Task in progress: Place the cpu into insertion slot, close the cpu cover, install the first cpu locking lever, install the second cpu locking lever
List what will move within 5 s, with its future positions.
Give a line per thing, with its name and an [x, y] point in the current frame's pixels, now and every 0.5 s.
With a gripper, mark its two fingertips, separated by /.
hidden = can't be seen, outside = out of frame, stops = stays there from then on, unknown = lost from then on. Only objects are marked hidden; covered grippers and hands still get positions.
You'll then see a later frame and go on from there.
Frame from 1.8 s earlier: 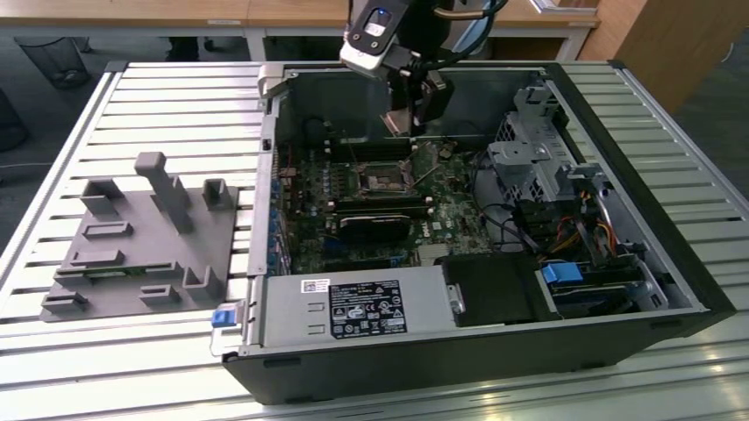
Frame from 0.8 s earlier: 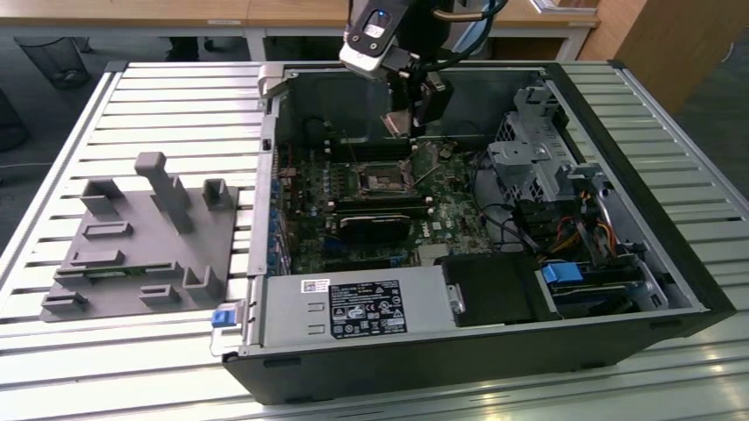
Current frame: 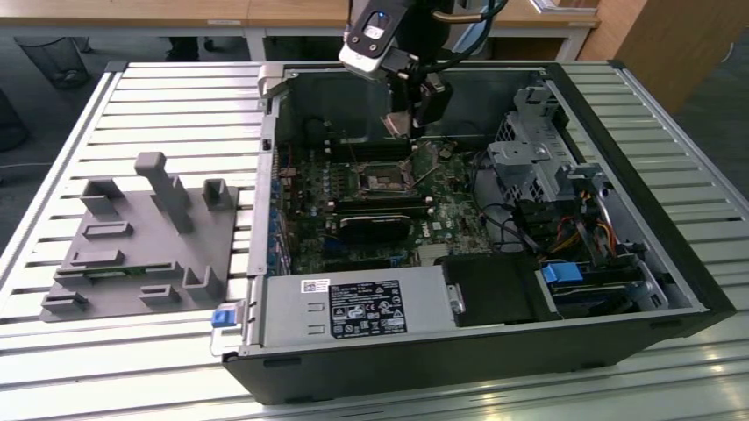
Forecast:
gripper: [413, 148]/[399, 126] [413, 148]/[399, 126] [413, 149]/[399, 127] [412, 151]/[399, 129] [411, 153]/[400, 130] [410, 155]/[401, 132] [410, 156]/[402, 133] [408, 157]/[402, 134] stops

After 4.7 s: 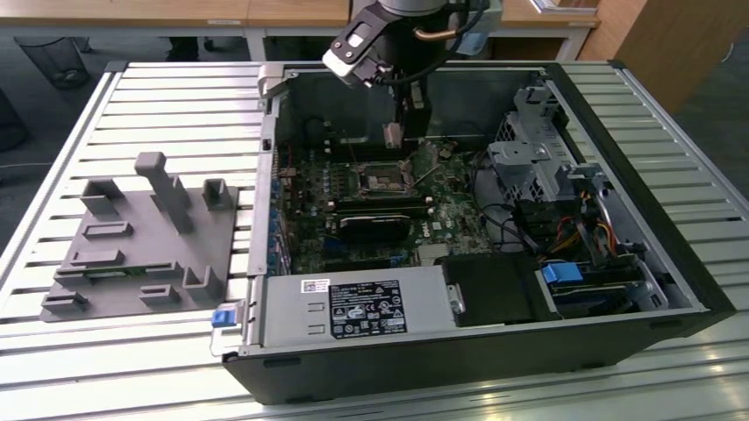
silver CPU chip: [400, 136] [399, 140] [398, 144] [397, 147] [395, 150] [393, 153] [392, 156] [390, 159] [388, 162] stops
gripper: [407, 160]/[402, 137] [406, 164]/[401, 141] [406, 167]/[400, 144] [404, 171]/[398, 148] [402, 174]/[396, 151] [399, 176]/[394, 153] [397, 179]/[392, 157] [395, 182]/[391, 160] [393, 184]/[389, 162] stops

